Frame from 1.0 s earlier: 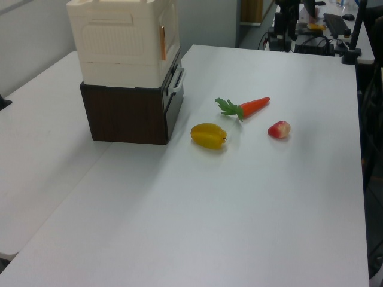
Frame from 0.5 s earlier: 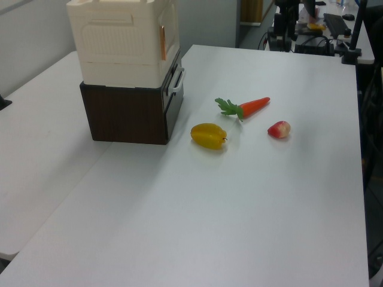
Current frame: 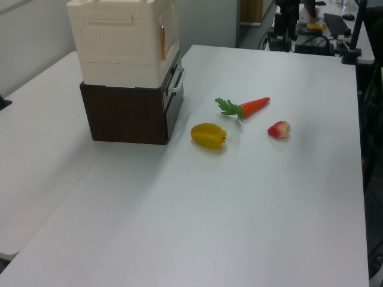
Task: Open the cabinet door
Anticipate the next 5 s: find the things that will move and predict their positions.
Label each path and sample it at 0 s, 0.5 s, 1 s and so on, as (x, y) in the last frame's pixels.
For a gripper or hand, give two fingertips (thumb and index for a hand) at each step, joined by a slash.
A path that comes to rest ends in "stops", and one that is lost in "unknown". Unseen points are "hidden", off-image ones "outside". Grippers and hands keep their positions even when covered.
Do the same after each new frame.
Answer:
gripper: (291, 38)/(282, 47) (292, 36)/(285, 45) (287, 39)/(283, 42) (260, 28)/(256, 33) (220, 21)/(212, 26) (191, 41)/(182, 49) (176, 44)/(168, 49) (167, 44)/(164, 46) (167, 45)/(163, 48) (168, 45)/(162, 50) (164, 48)/(162, 50)

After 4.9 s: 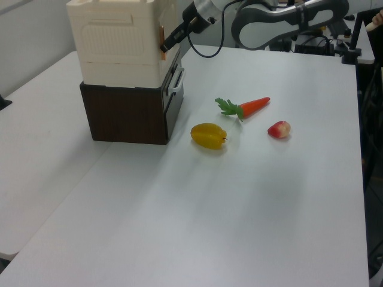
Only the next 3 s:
cream cabinet door with copper handle: (169, 30) (168, 30) (172, 30) (179, 30) (199, 25) (209, 20) (212, 15)
human hand: (373, 20)/(377, 25) (377, 23)/(381, 27) (380, 27)/(382, 30) outside outside outside outside
gripper: (165, 48)/(162, 50) (165, 48)/(163, 50) (174, 49)/(172, 51) (188, 49)/(186, 50) (239, 47)/(233, 52) (284, 30)/(271, 38) (291, 33)/(279, 42)

